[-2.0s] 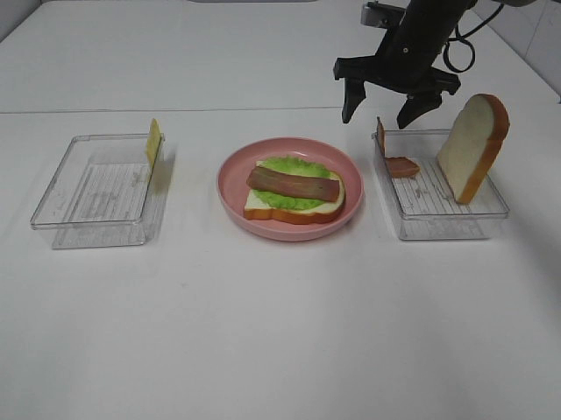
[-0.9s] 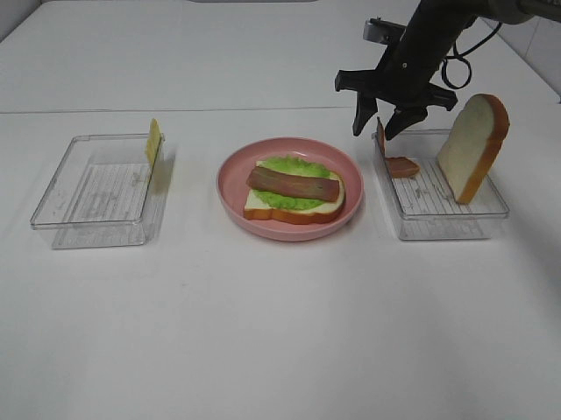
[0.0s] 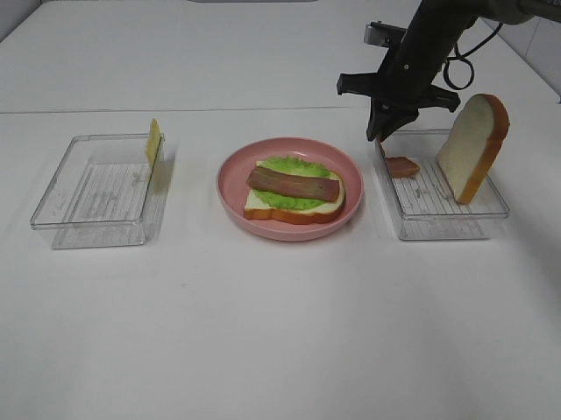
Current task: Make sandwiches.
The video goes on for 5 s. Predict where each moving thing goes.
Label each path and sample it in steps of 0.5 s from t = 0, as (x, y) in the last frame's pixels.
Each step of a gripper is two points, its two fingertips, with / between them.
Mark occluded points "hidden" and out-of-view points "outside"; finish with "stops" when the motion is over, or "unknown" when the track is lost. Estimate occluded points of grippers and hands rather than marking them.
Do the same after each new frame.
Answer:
bacon strip: (393, 156) (389, 152) (361, 94) (267, 94) (238, 143) (260, 155) (270, 163) (280, 171) (288, 178) stops
right gripper: (370, 140)/(381, 142) (378, 125)/(383, 126) (364, 67)/(371, 68) (273, 63)/(279, 66) (241, 116)/(247, 118) (271, 131)/(278, 133) (283, 135)/(293, 135) (288, 137)/(322, 130) (301, 116)/(369, 101) (386, 35)/(454, 25) (533, 56)/(559, 57)

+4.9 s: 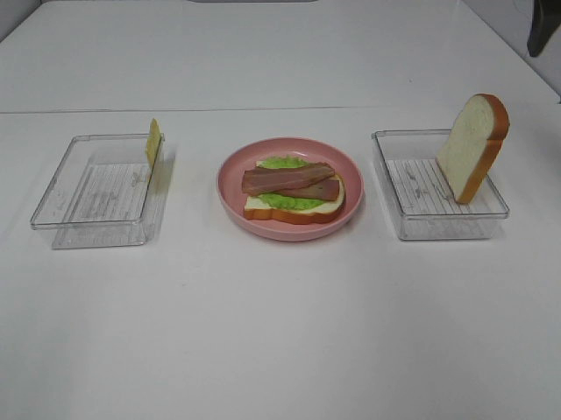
left gripper: outside outside outside outside outside outside outside (25, 115)/(118, 113) (91, 127)/(171, 125) (115, 151)/(189, 149) (134, 155)/(177, 154)

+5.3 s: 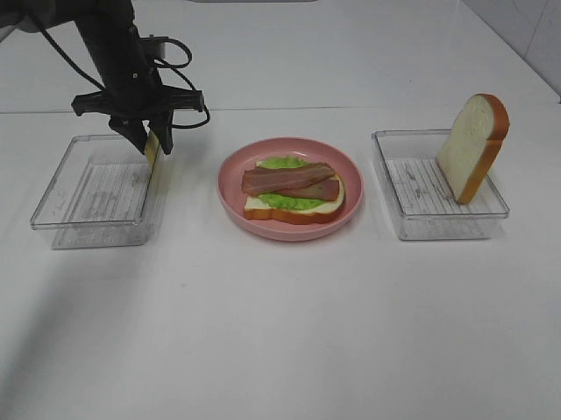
yellow cheese slice: (155, 153) (176, 124) (197, 95) (250, 94) (316, 133) (318, 161) (307, 167) (302, 174) stops
left gripper: (146, 154)/(167, 154) (169, 123)/(184, 123) (192, 93)/(201, 91) (246, 90)/(252, 88) (313, 131)/(319, 128) (310, 158)/(316, 155) (292, 163)/(298, 160) (258, 154)/(300, 159) (179, 95)/(250, 104) (61, 36)/(140, 41) (0, 63)/(41, 64)

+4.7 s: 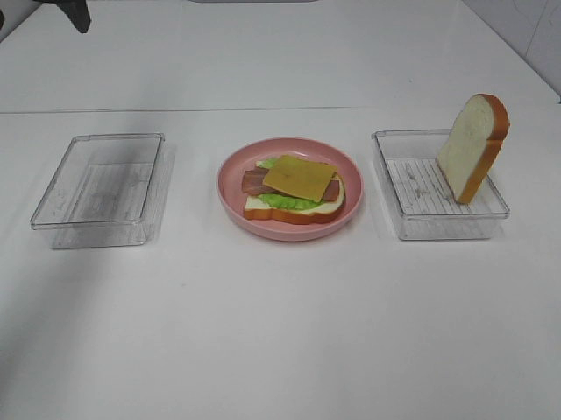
left gripper: (0, 30)/(83, 32) (0, 86)/(12, 86) outside outside outside outside outside outside outside outside outside
right gripper: outside outside outside outside outside outside outside outside outside (471, 73)/(548, 70) (450, 111)/(516, 108)

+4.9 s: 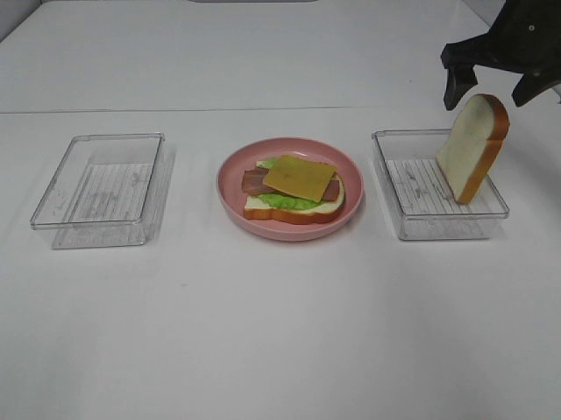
white bread slice: (473, 148) (472, 148) (470, 148) (469, 149) (466, 81) (365, 77) (299, 133) (291, 152) (298, 160) (306, 170) (308, 171)
right gripper: (449, 109)/(518, 106) (454, 119)/(506, 116) (460, 129)/(495, 126) (465, 138)/(483, 136) (468, 67)/(485, 69) (375, 62)/(388, 76) (308, 119)/(320, 133) (299, 139)/(311, 153) (318, 132)/(351, 144) (342, 121)/(400, 131) (419, 105)/(488, 113)

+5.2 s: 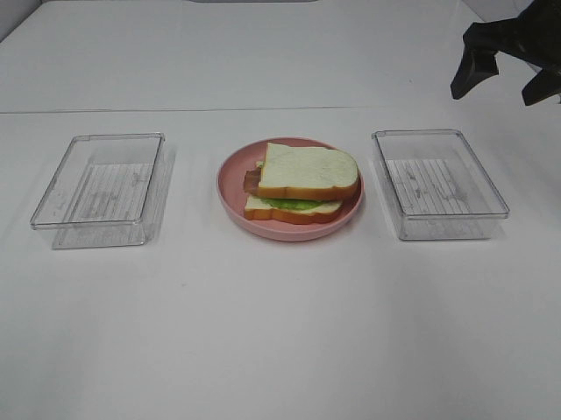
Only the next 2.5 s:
right gripper: (455, 98)/(527, 105) (558, 124)/(559, 133) outside outside outside outside

